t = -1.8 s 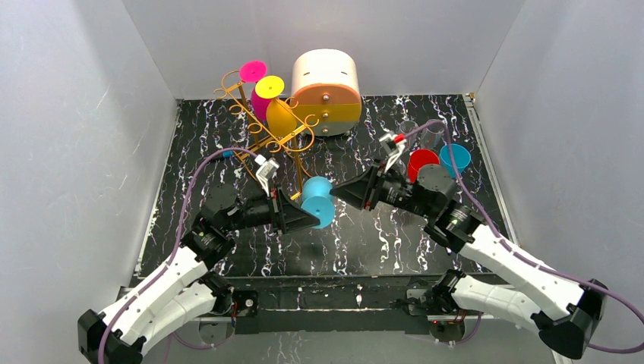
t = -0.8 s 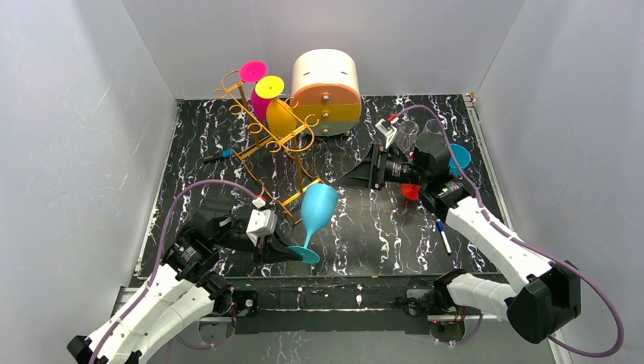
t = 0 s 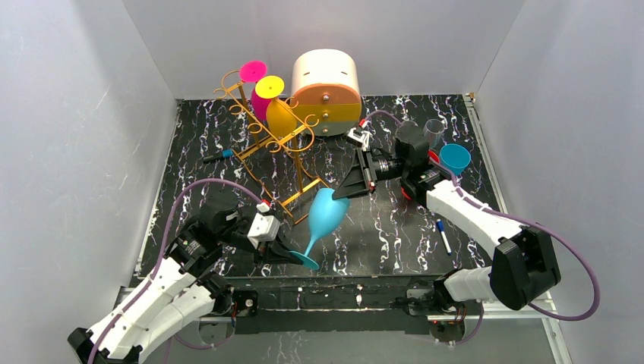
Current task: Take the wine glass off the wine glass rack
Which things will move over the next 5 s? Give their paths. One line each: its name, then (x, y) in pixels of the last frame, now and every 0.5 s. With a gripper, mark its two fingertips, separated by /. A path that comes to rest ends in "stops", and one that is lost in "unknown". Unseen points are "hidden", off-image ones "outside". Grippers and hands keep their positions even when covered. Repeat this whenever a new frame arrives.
blue plastic wine glass: (324, 221) (325, 220) (326, 219) (331, 212) (339, 198) (353, 176) (367, 159) (370, 156) stops
robot's left gripper: (303, 260)/(303, 260) (303, 259)/(303, 259) (302, 251)/(300, 261) (302, 238)/(300, 262) (286, 206)/(297, 240) (256, 189)/(283, 203) (247, 191)/(275, 205) (242, 193)/(270, 208) (244, 194)/(272, 210) stops
robot's right gripper: (332, 196)/(331, 198) (333, 196)/(333, 196) (332, 196)/(332, 196) (333, 195)/(333, 195) (338, 180)/(338, 180) (353, 160)/(353, 160) (352, 149)/(352, 149) (359, 143)/(359, 143) (359, 143)/(360, 143) (360, 144)/(363, 144) (347, 131)/(369, 127)

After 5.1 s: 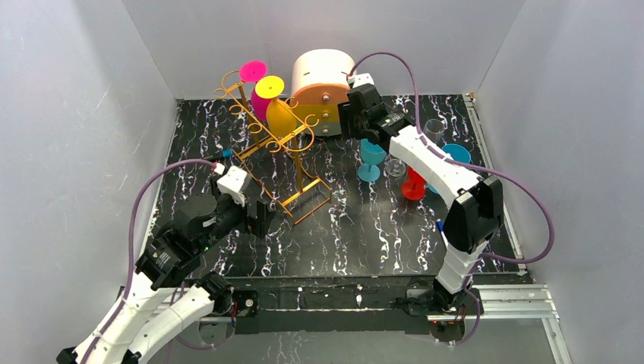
yellow plastic wine glass: (278, 109) (278, 109) (278, 109) (278, 109) (277, 108) (274, 107) (277, 99) (277, 99) (277, 97) stops
robot's right gripper: (347, 130)/(368, 126) (322, 89)/(347, 88) (285, 52)/(302, 55) (277, 79)/(286, 84) (278, 82)/(281, 84) (278, 82)/(281, 84) (279, 81)/(279, 81) (280, 79)/(280, 79) (282, 76)/(282, 76) stops

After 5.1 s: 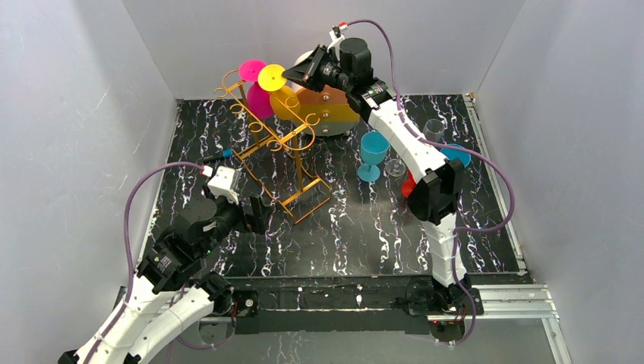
yellow plastic wine glass: (281, 95) (286, 90) (317, 78) (330, 111) (335, 164) (330, 199) (315, 211) (310, 205) (310, 202) (313, 211) (320, 209)
robot's left gripper: (243, 197)/(271, 206) (243, 197)/(272, 207) (244, 197)/(273, 205) (244, 195)/(272, 200) (246, 187)/(272, 192) (285, 194)/(300, 206) (304, 207)/(311, 213) (309, 215)/(309, 215) (311, 220)/(311, 220) (311, 226)/(311, 226) (311, 222)/(315, 228)
robot's right gripper: (285, 73)/(285, 73) (292, 68)/(292, 68) (320, 54)/(320, 54) (347, 84)/(347, 84) (352, 155)/(352, 155) (341, 187)/(341, 187) (323, 200)/(323, 200) (322, 199)/(322, 199) (317, 203)/(319, 202) (312, 208)/(312, 208) (313, 210)/(313, 210)

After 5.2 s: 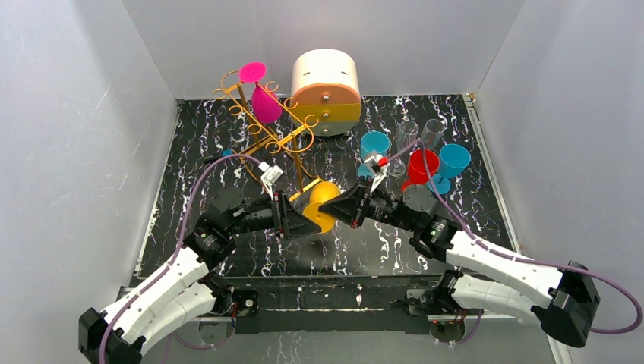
robot's left gripper: (316, 224)/(319, 228) (318, 218)/(319, 221) (319, 216)/(320, 217) (318, 216)/(319, 216) (317, 215)/(319, 216) (318, 216)/(319, 217) (319, 217)/(319, 217) (316, 221)/(316, 221) (316, 234)/(316, 234) (308, 245)/(308, 245) (304, 251)/(304, 251)
robot's right gripper: (320, 205)/(320, 205) (326, 199)/(326, 199) (325, 200)/(325, 200) (325, 200)/(325, 200) (325, 198)/(325, 198) (324, 199)/(324, 199) (323, 199)/(324, 198) (328, 196)/(337, 187) (342, 185)/(367, 177) (347, 171)/(365, 166) (335, 178)/(341, 182)

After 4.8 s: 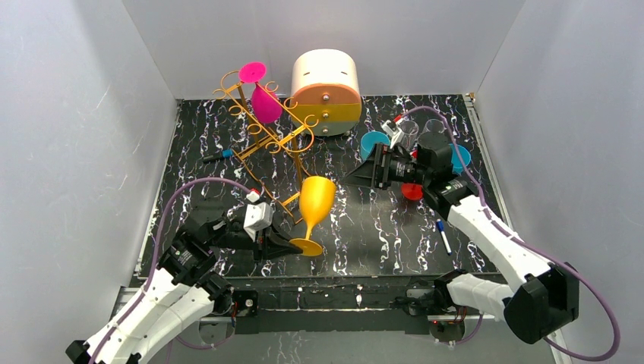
yellow plastic wine glass: (315, 211) (323, 217) (322, 222) (324, 223) (325, 223) (326, 223) (328, 220) (329, 220) (329, 220) (330, 217) (352, 196)
robot's left gripper: (303, 248)/(303, 248) (305, 254)/(305, 254) (302, 258)/(302, 258) (302, 259)/(302, 259) (303, 258)/(303, 258) (302, 259)/(302, 259) (302, 257)/(302, 257) (305, 257)/(304, 260) (306, 250)/(302, 265) (302, 224)/(306, 250) (273, 199)/(293, 217)
robot's right gripper: (341, 179)/(350, 180) (328, 187)/(331, 190) (331, 191)/(332, 193) (333, 194)/(333, 196) (333, 195)/(333, 196) (333, 201)/(332, 202) (336, 200)/(336, 200) (336, 201)/(336, 201) (334, 201)/(334, 201) (334, 198)/(334, 198) (355, 181)/(355, 181)

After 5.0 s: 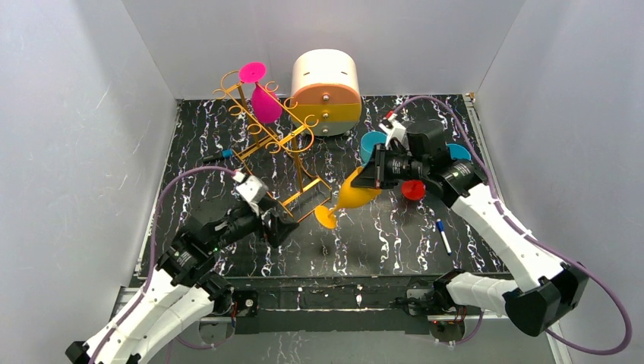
yellow plastic wine glass: (352, 196) (368, 192) (379, 189) (388, 185) stops
robot's left gripper: (279, 202)/(297, 222) (240, 194)/(268, 198) (219, 197)/(250, 195) (222, 198)/(253, 197) (221, 198)/(252, 197) (221, 195)/(251, 193) (219, 195)/(248, 192) (220, 195)/(249, 192) (228, 196)/(258, 193) (229, 199)/(259, 197) (214, 197)/(246, 195)
robot's right gripper: (351, 183)/(352, 183) (361, 186)/(362, 186) (370, 183)/(371, 183) (380, 176)/(381, 176) (382, 175)/(383, 175) (380, 175)/(383, 174) (379, 175)/(384, 175) (376, 170)/(385, 169) (361, 138)/(378, 137) (314, 101)/(329, 104) (298, 113)/(308, 116)

